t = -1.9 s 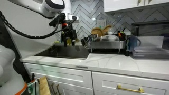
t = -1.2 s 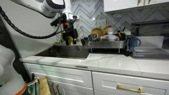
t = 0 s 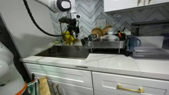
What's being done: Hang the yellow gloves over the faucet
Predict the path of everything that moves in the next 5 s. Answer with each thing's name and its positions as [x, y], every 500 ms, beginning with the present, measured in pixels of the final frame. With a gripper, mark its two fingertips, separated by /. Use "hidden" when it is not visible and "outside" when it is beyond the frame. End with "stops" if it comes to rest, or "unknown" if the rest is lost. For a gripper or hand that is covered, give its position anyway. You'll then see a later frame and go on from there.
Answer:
gripper: [77, 37]/[71, 36] [77, 37]/[72, 35] [72, 40]/[69, 36] [74, 39]/[72, 35] [73, 38]/[71, 34] [72, 39]/[73, 34] [72, 38]/[72, 35] [71, 37]/[71, 37] [72, 37]/[72, 36] [71, 39]/[73, 36] [72, 39]/[72, 38]

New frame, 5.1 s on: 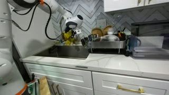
yellow rubber glove: [69, 37] [69, 36] [70, 33] [70, 30] [71, 27] [72, 24] [75, 24] [70, 25] [65, 25] [61, 23] [55, 20]
gripper: [72, 38]/[72, 38] [72, 35]/[72, 35] [73, 32]/[73, 32] [73, 26]/[73, 26] [73, 22]/[73, 22] [74, 18]/[74, 18] [75, 15]/[75, 15] [72, 14]/[72, 14] [61, 13]/[61, 13] [58, 13]/[58, 13] [54, 10]/[54, 10]

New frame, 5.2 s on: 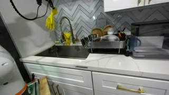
yellow rubber glove: [51, 19] [59, 16] [66, 15] [66, 18] [66, 19] [66, 19] [65, 20] stops
gripper: [54, 9]/[54, 9] [62, 7]/[62, 6] [69, 8]/[69, 8] [66, 12]/[66, 12] [71, 14]/[71, 14] [71, 15]/[71, 15] [71, 18]/[70, 15] [70, 21]/[69, 16] [70, 21]/[69, 16] [70, 23]/[68, 18] [69, 28]/[67, 23]

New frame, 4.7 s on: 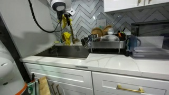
gripper: [69, 25]/[67, 20] [69, 29]/[67, 24] [69, 29]/[68, 24] [69, 34]/[69, 29] [67, 36]/[68, 31] [67, 37]/[69, 32] [69, 37]/[69, 34] [69, 35]/[69, 35] [69, 36]/[70, 34] [69, 37]/[70, 34] [69, 37]/[69, 35]

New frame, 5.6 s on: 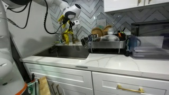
yellow rubber glove: [67, 35] [68, 31] [69, 29] [71, 26] [71, 26] [62, 23] [56, 21] [55, 20] [54, 18] [59, 15] [63, 16]
gripper: [69, 31]/[69, 31] [71, 27]/[71, 27] [74, 26]/[74, 26] [74, 22]/[74, 22] [71, 18]/[71, 18] [63, 14]/[63, 14] [55, 11]/[55, 11] [56, 11]/[56, 11] [54, 9]/[54, 9] [62, 6]/[62, 6] [68, 10]/[68, 10]

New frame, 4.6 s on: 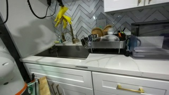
yellow rubber glove: [60, 15] [64, 17] [65, 17] [65, 19] [65, 20] stops
gripper: [63, 6]/[63, 6] [69, 10]/[69, 10] [73, 12]/[73, 12] [70, 14]/[70, 14] [72, 18]/[72, 18] [72, 20]/[72, 19] [71, 20]/[71, 19] [70, 21]/[71, 17] [69, 22]/[71, 17] [68, 20]/[68, 15] [65, 15]/[64, 11]

